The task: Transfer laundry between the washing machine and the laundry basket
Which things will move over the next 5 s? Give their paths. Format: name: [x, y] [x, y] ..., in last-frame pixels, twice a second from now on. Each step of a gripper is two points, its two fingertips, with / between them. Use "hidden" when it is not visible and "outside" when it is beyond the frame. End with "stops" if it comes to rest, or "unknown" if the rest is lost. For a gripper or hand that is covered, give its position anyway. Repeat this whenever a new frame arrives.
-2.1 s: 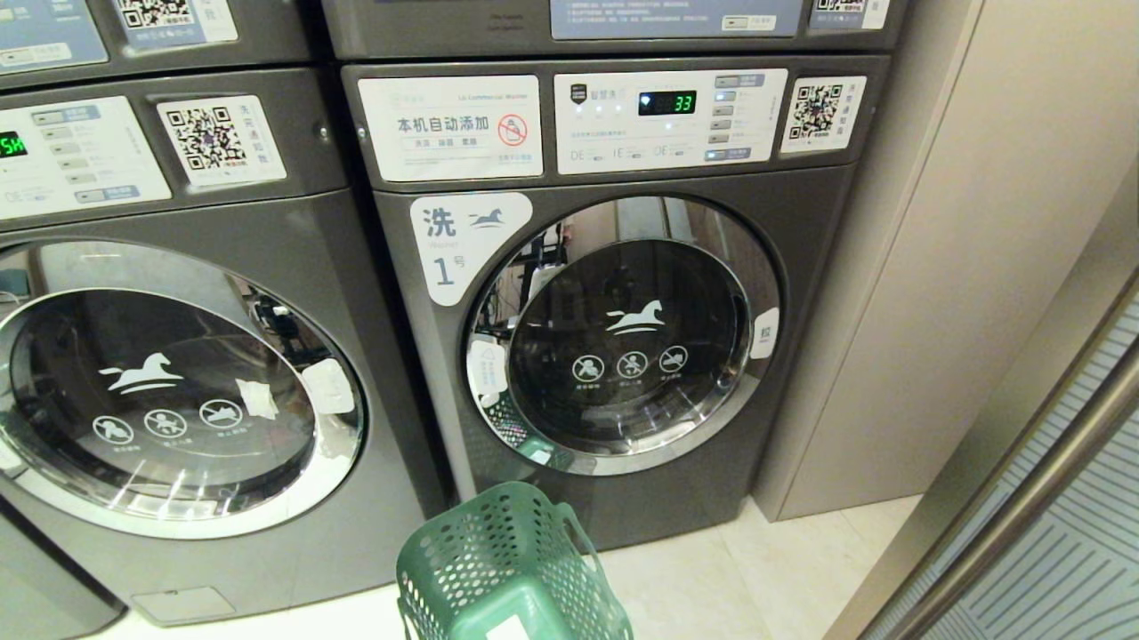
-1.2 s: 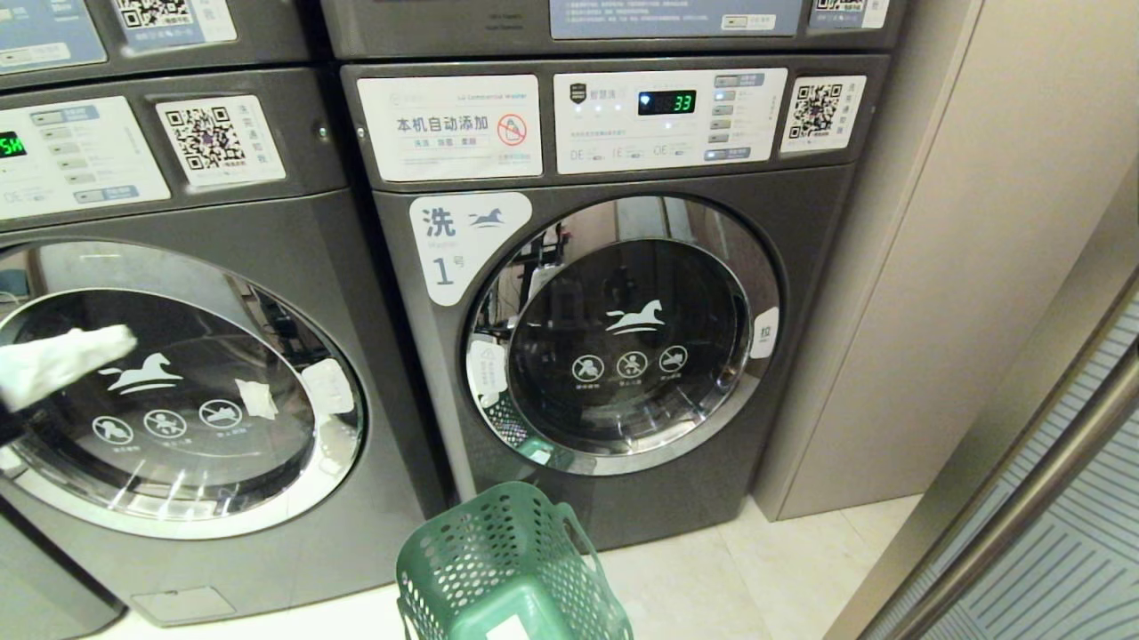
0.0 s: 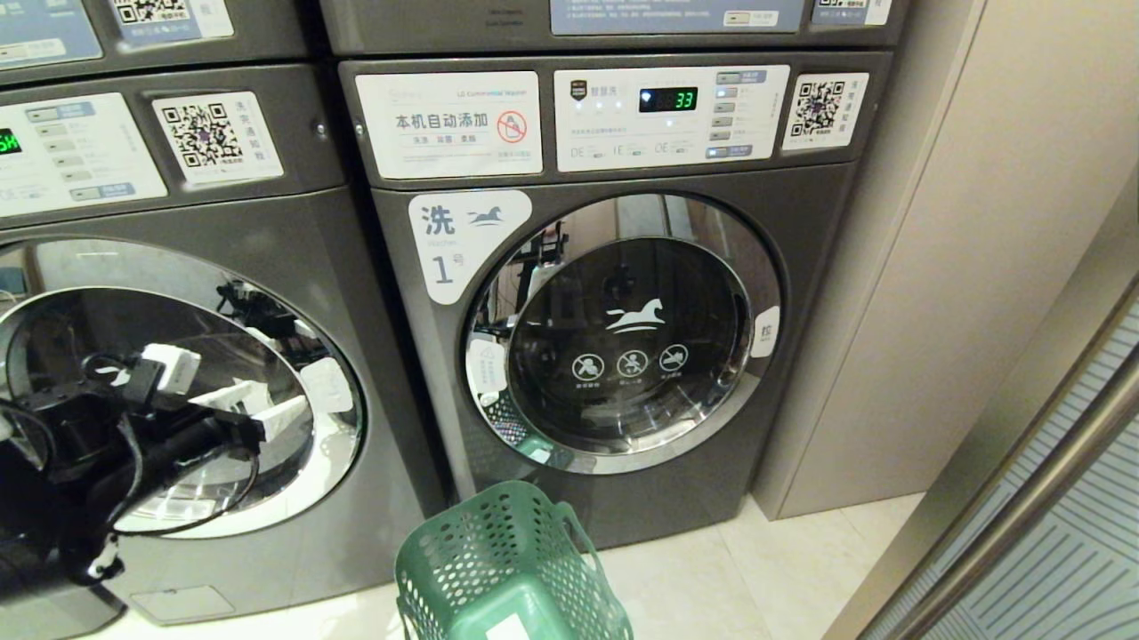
left gripper: [303, 400]/[306, 411] [318, 397]/[322, 406] [335, 397]/[339, 406] [346, 398]/[349, 407] [349, 397]/[353, 406] stops

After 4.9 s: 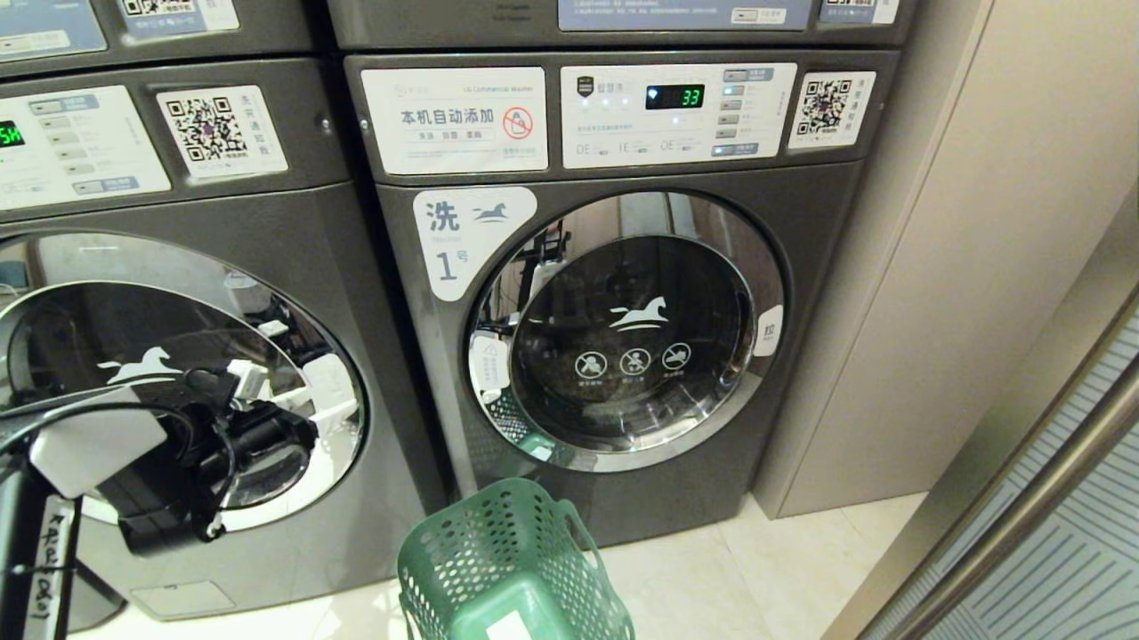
round glass washing machine door: [173, 389] [171, 391] [170, 392] [168, 394] [145, 416] [107, 468] [63, 526] [44, 540] [25, 554] [10, 569] [3, 551]
left gripper: [354, 402]/[358, 411] [351, 408]/[355, 417] [348, 415]/[352, 424] [341, 420]/[345, 429] [216, 377]/[220, 388] [23, 316]/[28, 327] outside outside outside outside outside

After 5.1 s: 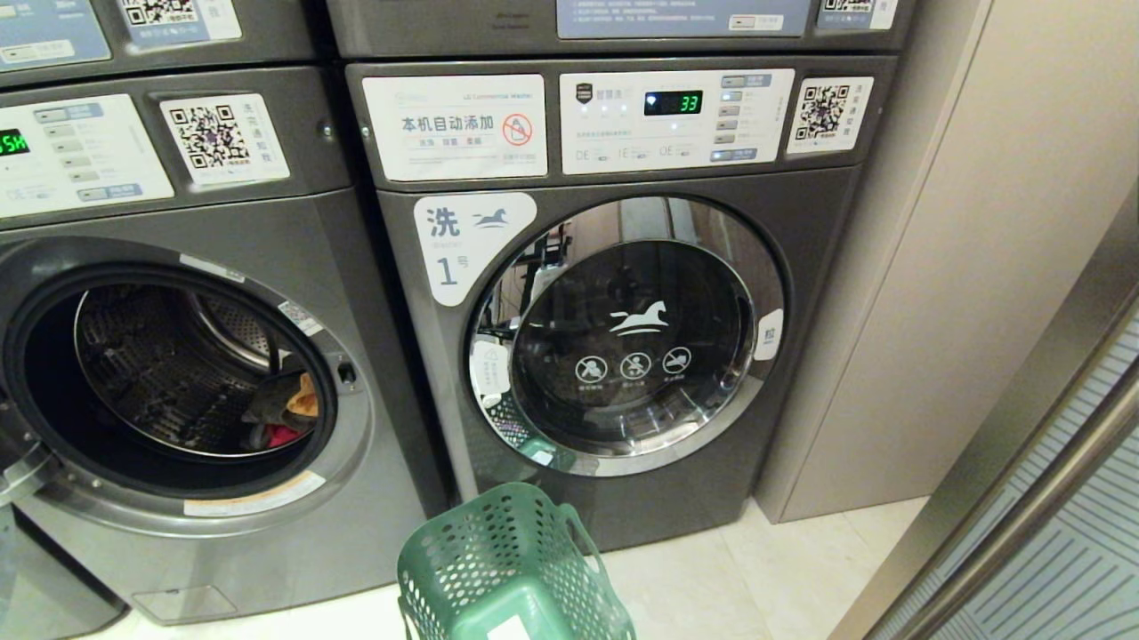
round glass washing machine door: [2, 542] [2, 539] [2, 539] [2, 539] [2, 539] [2, 539] [2, 539] [2, 539] [16, 491] [34, 431] [46, 422]

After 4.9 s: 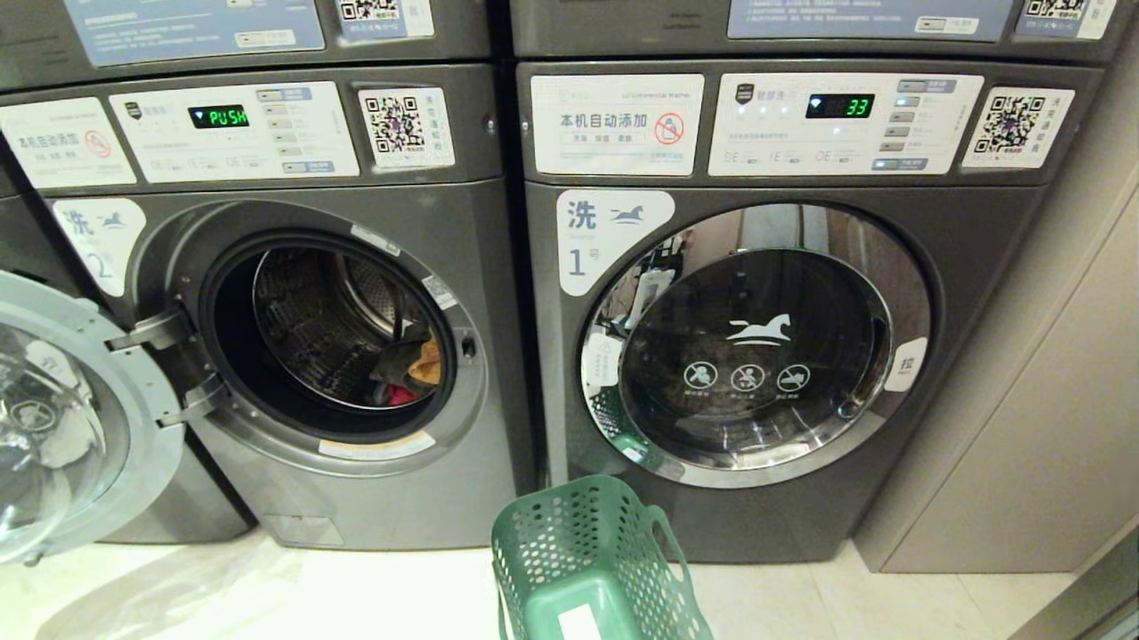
round glass washing machine door: [46, 421] [46, 423] [73, 423] [104, 427] [137, 430] [173, 432] [199, 432] [187, 454] [169, 480] [163, 488] [225, 461]

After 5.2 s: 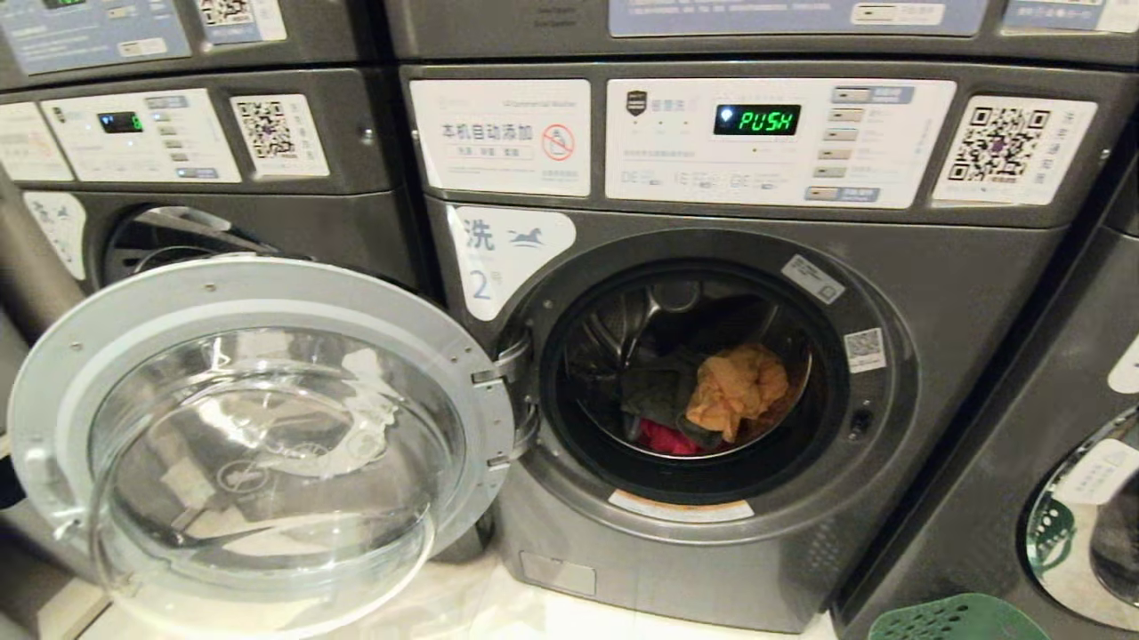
round glass washing machine door: [263, 444] [277, 440] [291, 435] [304, 430] [300, 429] [279, 417] [254, 396] [242, 386] stops

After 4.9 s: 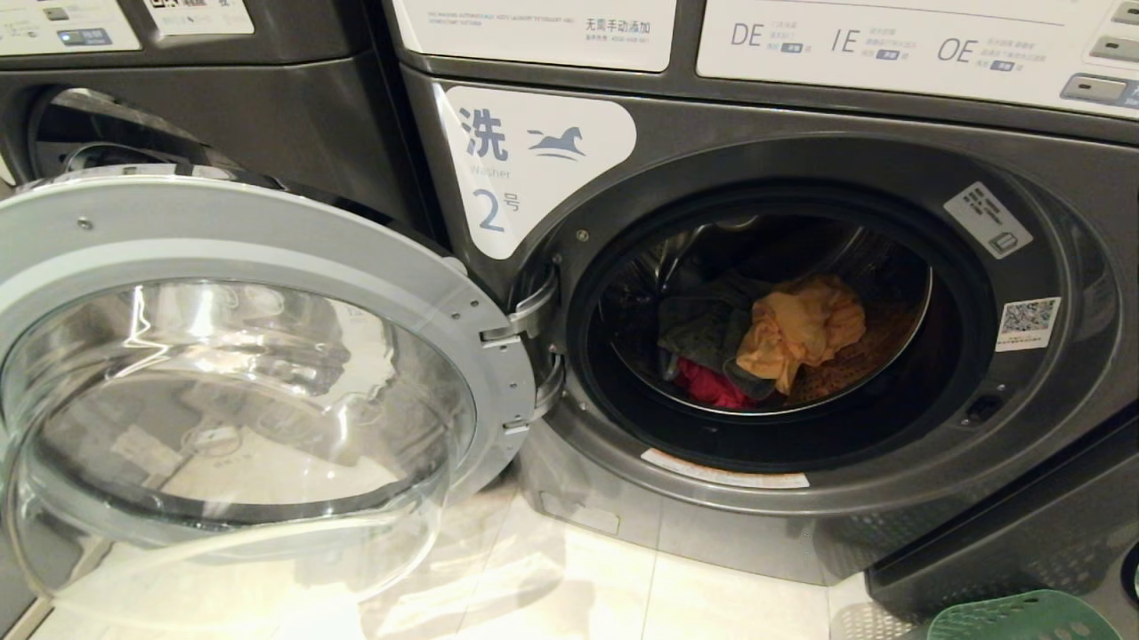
right gripper: outside outside outside [941, 554]/[945, 539] [761, 503]/[767, 491] [713, 438]/[719, 428] [706, 390]/[713, 382] [699, 362]/[712, 354] [694, 353]/[719, 343] [696, 361]/[729, 350] [712, 373]/[737, 364]

